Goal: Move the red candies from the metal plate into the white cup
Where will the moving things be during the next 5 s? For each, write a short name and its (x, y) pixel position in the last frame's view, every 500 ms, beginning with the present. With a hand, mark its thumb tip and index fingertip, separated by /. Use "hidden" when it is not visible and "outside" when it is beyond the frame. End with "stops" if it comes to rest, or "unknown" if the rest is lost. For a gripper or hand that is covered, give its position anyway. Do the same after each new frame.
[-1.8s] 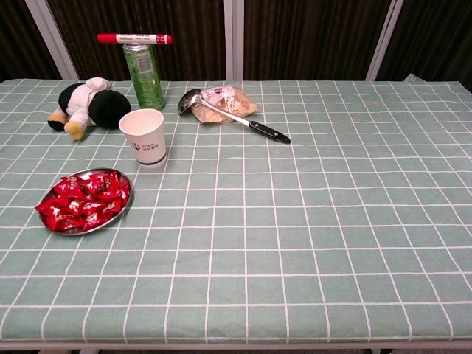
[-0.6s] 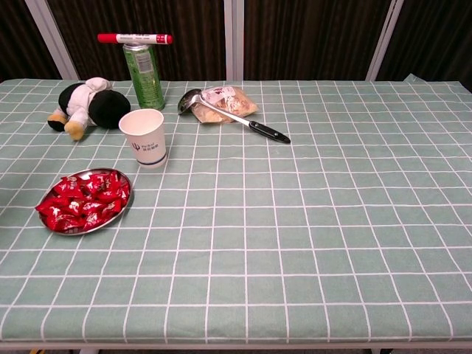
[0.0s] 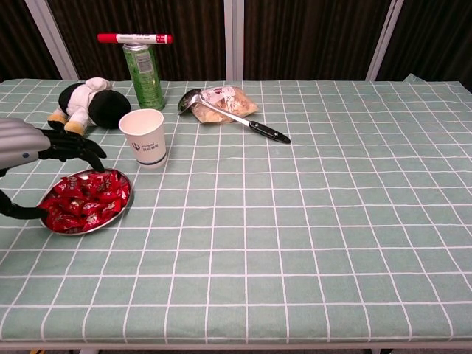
red wrapped candy: (70, 187) (70, 187) (71, 187) (75, 185) (82, 172) (95, 116) (116, 100) (125, 104) (134, 127) (136, 132) (136, 132)
red wrapped candy: (96, 184) (96, 184) (91, 188) (87, 190) (90, 181) (108, 128) (127, 112) (135, 116) hidden hidden hidden
red wrapped candy: (74, 205) (74, 205) (71, 202) (68, 199) stops
red wrapped candy: (89, 208) (89, 208) (87, 208) (83, 208) (77, 209) stops
left robot hand: (47, 214)/(102, 171) (65, 216)/(111, 182) (77, 213)/(104, 188) (87, 206)/(98, 192) (94, 186)/(99, 182) (110, 131)/(115, 127) (130, 114)/(134, 110) (136, 118)/(145, 113) (143, 114)/(149, 112) (97, 108)/(107, 92) (45, 173)/(62, 147)

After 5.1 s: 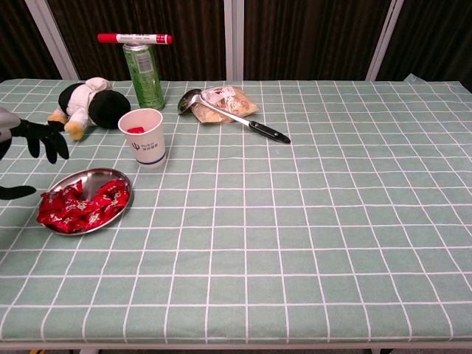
red wrapped candy: (52, 201) (52, 201) (52, 201) (51, 198) (59, 173) (94, 103) (124, 95) (142, 124) (145, 131) stops
red wrapped candy: (49, 216) (49, 216) (49, 216) (52, 215) (65, 193) (99, 127) (131, 117) hidden hidden hidden hidden
left robot hand: (35, 190)/(53, 162) (35, 212)/(62, 189) (38, 212)/(61, 194) (43, 208)/(62, 197) (56, 180)/(67, 173) (93, 112)/(102, 103) (123, 105)/(130, 96) (137, 115)/(152, 108) (87, 105)/(110, 83) (40, 157)/(65, 135) (50, 232)/(78, 201)

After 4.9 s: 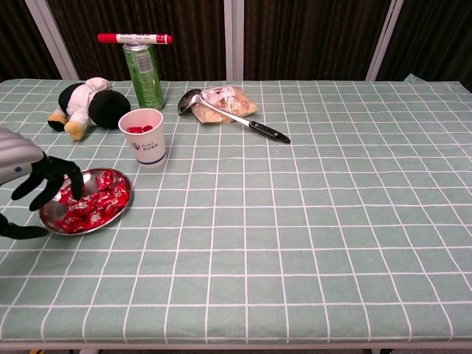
red wrapped candy: (72, 224) (72, 224) (74, 222) (77, 216) (76, 186) (97, 137) (138, 120) (152, 126) stops
left robot hand: (48, 232)/(77, 199) (59, 233)/(80, 211) (69, 231)/(80, 217) (75, 223)/(78, 216) (70, 191)/(72, 187) (91, 141)/(93, 137) (130, 118)/(137, 114) (122, 122)/(139, 113) (67, 166)/(88, 141) (69, 196)/(87, 179) (74, 200)/(87, 188)

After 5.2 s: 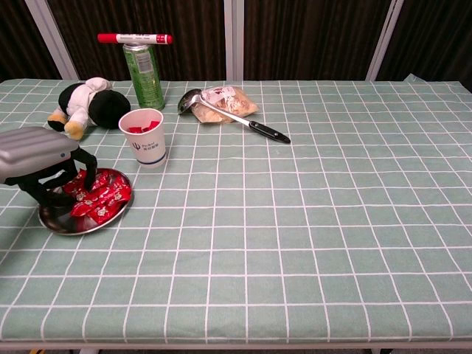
red wrapped candy: (77, 191) (79, 191) (92, 123) (133, 110) (138, 129) stops
red wrapped candy: (78, 181) (77, 180) (77, 182) (77, 182) (77, 182) (77, 182) (77, 182) (74, 183) (70, 185) (69, 168) (106, 111)
left robot hand: (76, 200)/(87, 190) (76, 198)/(82, 185) (88, 130)/(94, 116) (132, 117)/(136, 104) (126, 117)/(143, 93) (63, 159)/(79, 140) (69, 187)/(90, 170) (62, 195)/(84, 181) (65, 192)/(77, 183) (67, 173)/(72, 164) (105, 118)/(110, 107)

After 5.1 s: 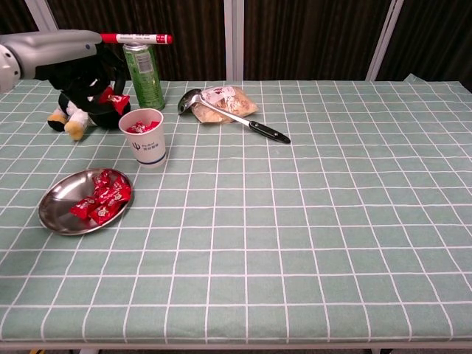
red wrapped candy: (114, 100) (131, 116) (137, 116) stops
red wrapped candy: (83, 208) (83, 208) (83, 208) (83, 208) (83, 208) (80, 209) (74, 211) (75, 208) (77, 204) stops
left robot hand: (113, 107)/(117, 95) (129, 119)/(146, 105) (70, 126)/(93, 98) (56, 194)/(76, 175) (69, 222)/(96, 203) (64, 221)/(91, 203) (60, 219)/(82, 202) (61, 214)/(83, 196) (63, 208)/(85, 188) (72, 216)/(95, 192) (68, 215)/(90, 196)

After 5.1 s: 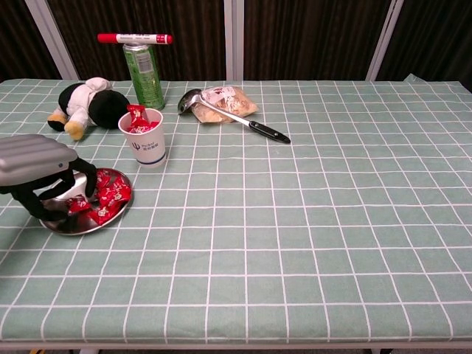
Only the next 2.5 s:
red wrapped candy: (78, 204) (77, 206) (72, 186) (91, 118) (128, 110) (142, 120)
left robot hand: (67, 215)/(88, 196) (68, 212)/(84, 200) (63, 191)/(78, 181) (84, 125)/(97, 112) (123, 115)/(133, 105) (124, 111)/(136, 96)

